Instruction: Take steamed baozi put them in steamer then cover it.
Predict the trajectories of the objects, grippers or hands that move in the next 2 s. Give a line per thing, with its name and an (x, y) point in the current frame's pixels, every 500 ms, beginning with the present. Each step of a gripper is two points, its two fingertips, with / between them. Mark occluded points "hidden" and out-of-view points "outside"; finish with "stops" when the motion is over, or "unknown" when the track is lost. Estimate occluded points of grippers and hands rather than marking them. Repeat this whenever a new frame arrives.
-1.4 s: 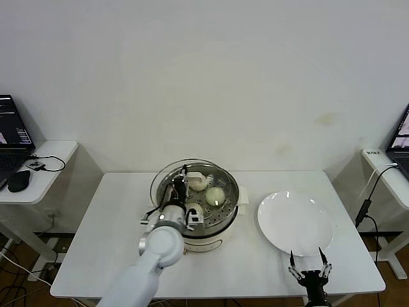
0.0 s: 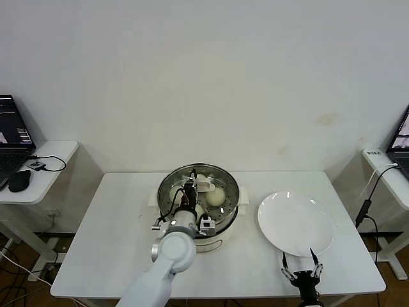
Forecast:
robot's left gripper: (195, 169)/(196, 173) (191, 169)/(194, 184) (168, 189)/(181, 208) (123, 211)/(152, 221) (105, 240)/(135, 242)
robot's right gripper: (311, 250)/(286, 252) (311, 252)/(285, 255) (311, 254)/(286, 256) (306, 256)/(280, 259) (298, 261)/(272, 266)

